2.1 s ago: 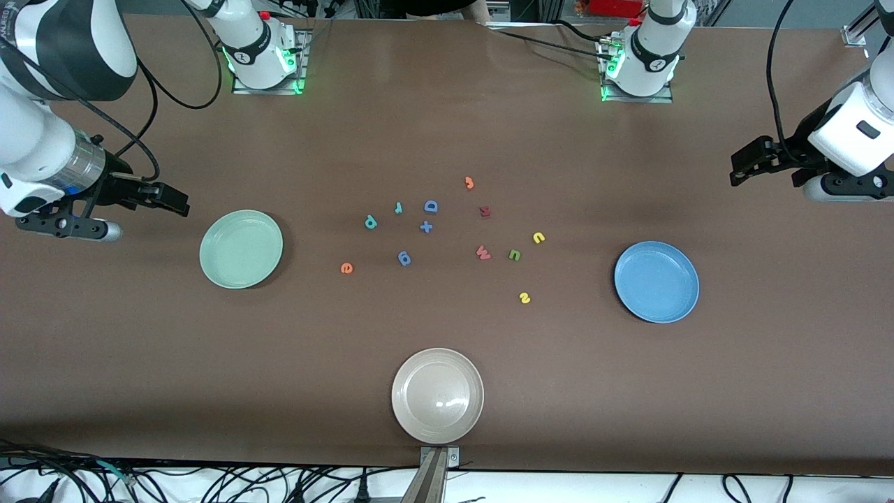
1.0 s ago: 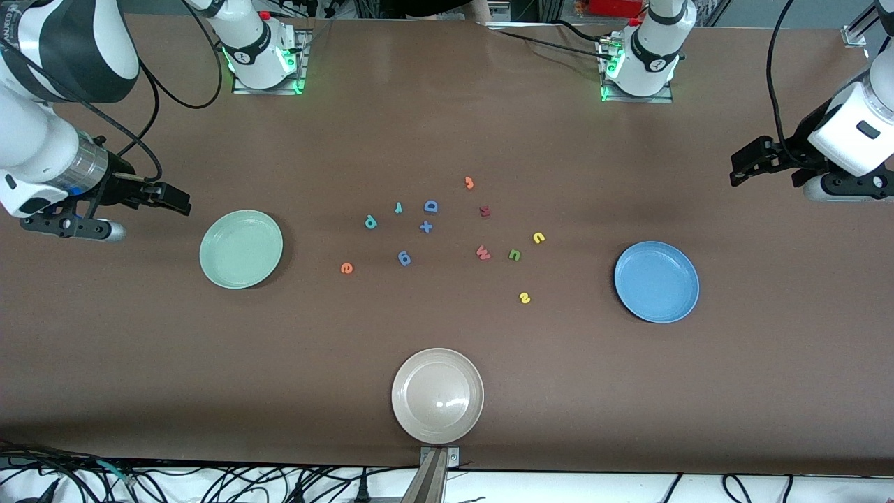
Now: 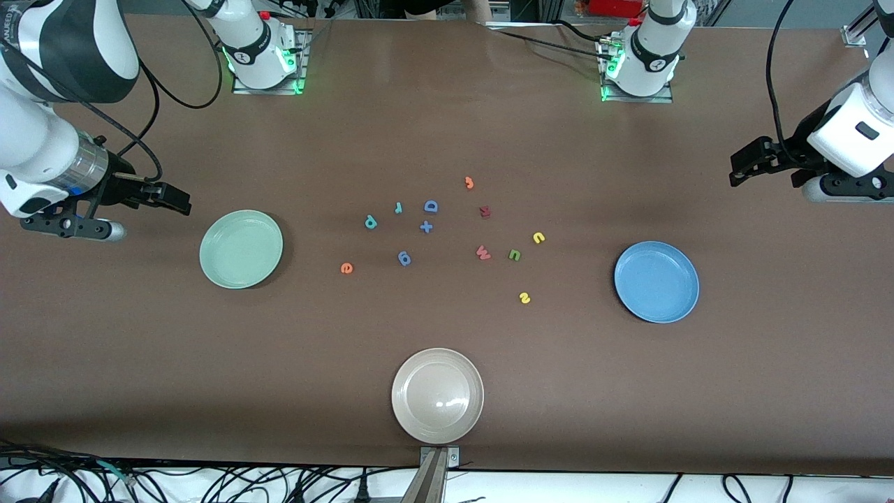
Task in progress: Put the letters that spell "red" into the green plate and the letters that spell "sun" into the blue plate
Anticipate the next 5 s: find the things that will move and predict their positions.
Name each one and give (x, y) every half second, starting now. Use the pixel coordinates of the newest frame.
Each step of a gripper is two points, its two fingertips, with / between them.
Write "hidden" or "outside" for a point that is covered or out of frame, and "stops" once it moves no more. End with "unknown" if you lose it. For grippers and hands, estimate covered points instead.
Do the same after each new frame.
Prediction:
robot's left gripper: (733, 180)/(790, 181) (732, 181)/(788, 182) (722, 189)/(776, 190) (668, 232)/(718, 237) (587, 282)/(630, 290) (527, 293)/(566, 298) (506, 297)/(542, 300) (508, 299)/(545, 301) (506, 293)/(541, 295) (515, 295)/(531, 296) (523, 293)/(534, 294)
robot's right gripper: (141, 205)/(187, 211) (141, 205)/(187, 211) (141, 204)/(187, 211) (157, 203)/(202, 212) (226, 201)/(267, 216) (292, 200)/(328, 219) (343, 207)/(373, 226) (357, 212)/(384, 230) (363, 215)/(385, 230) (365, 217)/(383, 229) (369, 220)/(378, 226)

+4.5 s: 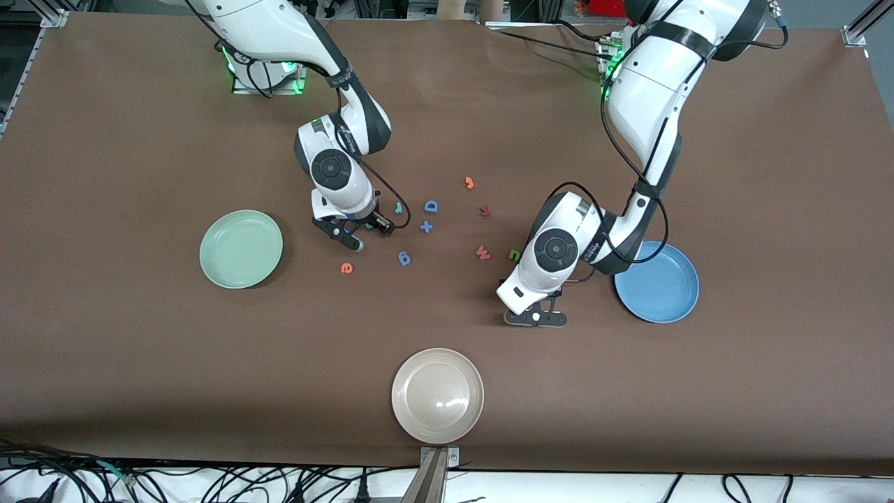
robot's left gripper: (515, 295)/(531, 296) (523, 293)/(533, 294) (589, 286)/(601, 288) (637, 279)/(649, 282) (631, 279)/(642, 282) (623, 276)/(654, 284) (584, 259)/(622, 272) (517, 242)/(553, 255) (506, 248)/(540, 261) (499, 248)/(533, 259) (497, 245)/(524, 254)
robot's right gripper: (365, 217)/(383, 229) (369, 220)/(378, 226) (366, 219)/(375, 226) (312, 213)/(322, 219) (239, 217)/(251, 221) (230, 227)/(242, 230) (235, 226)/(246, 229) (223, 225)/(252, 231) (225, 242)/(259, 248) (277, 253)/(312, 263) (317, 264)/(348, 276)

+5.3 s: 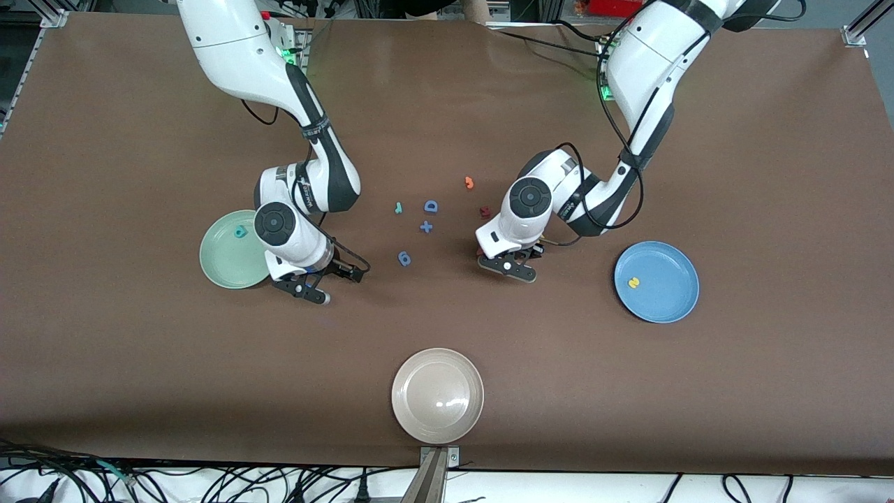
robot's left gripper: (505, 250)/(515, 254) (534, 254)/(544, 256) (609, 255)/(619, 260) (659, 258)/(668, 264) (644, 265)/(655, 272) (640, 251)/(671, 272) (575, 229)/(613, 241) (514, 230)/(551, 227) (519, 239)/(554, 236) (519, 238)/(552, 235) (529, 239)/(540, 238)
robot's right gripper: (324, 266)/(354, 278) (332, 269)/(356, 280) (338, 271)/(356, 279) (338, 271)/(357, 279) (342, 268)/(360, 275) (341, 266)/(360, 274) (340, 266)/(357, 274) (342, 267)/(353, 272) (343, 268)/(352, 272) (309, 262)/(319, 266) (259, 244)/(269, 247)

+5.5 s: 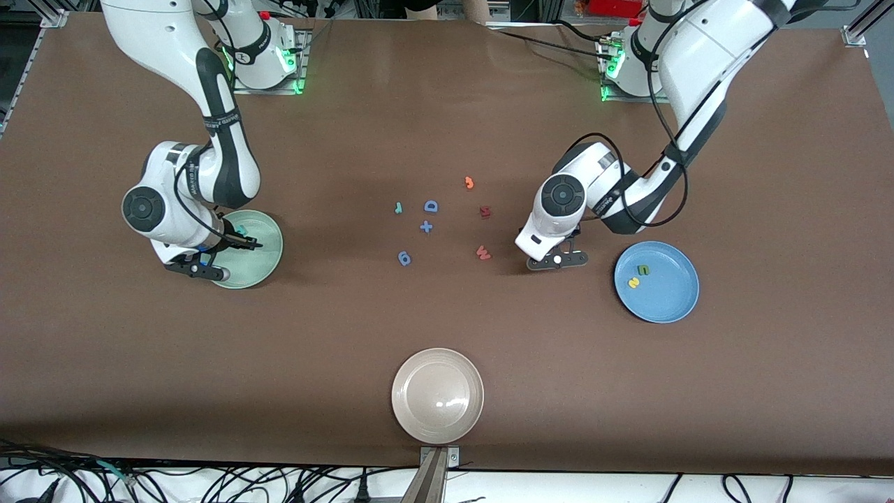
robot's left gripper: (540, 238)/(551, 237) (600, 244)/(611, 245) (653, 265)/(664, 268) (658, 285)/(668, 289) (652, 286)/(679, 296) (666, 280)/(706, 294) (669, 279)/(710, 291) (702, 266)/(750, 275) (734, 253)/(788, 262) (727, 229)/(786, 240) (710, 195)/(766, 203)
robot's right gripper: (239, 243)/(249, 246) (245, 244)/(256, 246) (238, 243)/(265, 249) (277, 233)/(307, 244) (348, 214)/(382, 227) (382, 206)/(413, 217) (383, 209)/(411, 219) (389, 206)/(413, 215) (395, 208)/(410, 214) stops

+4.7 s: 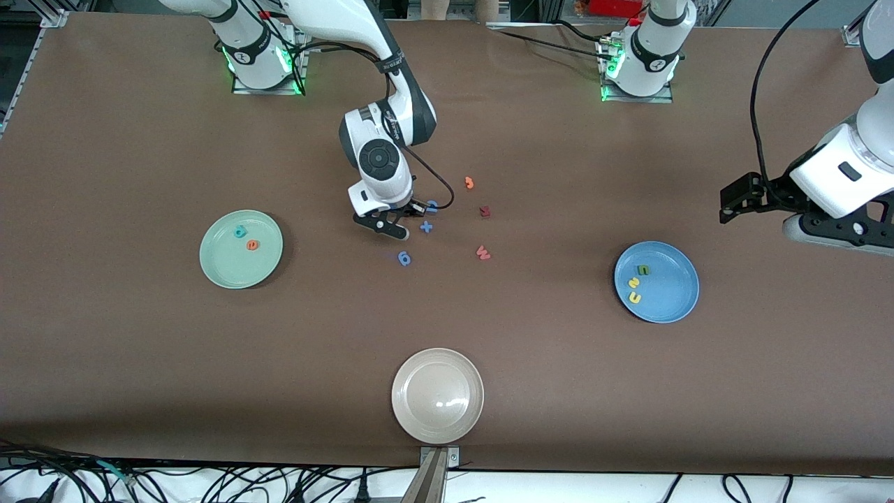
robot's left gripper: (723, 217)/(782, 227) (701, 182)/(755, 190) (709, 182)/(763, 189) (709, 175)/(764, 182) (711, 175)/(766, 182) stops
robot's right gripper: (400, 210)/(406, 213) (392, 213)/(398, 216) (336, 211)/(343, 214) (254, 222)/(261, 223) (213, 245)/(220, 246) (225, 256)/(231, 256) (215, 252)/(242, 254) (165, 228)/(201, 232) (121, 196)/(167, 200) (102, 189)/(151, 193) (126, 187)/(173, 196)

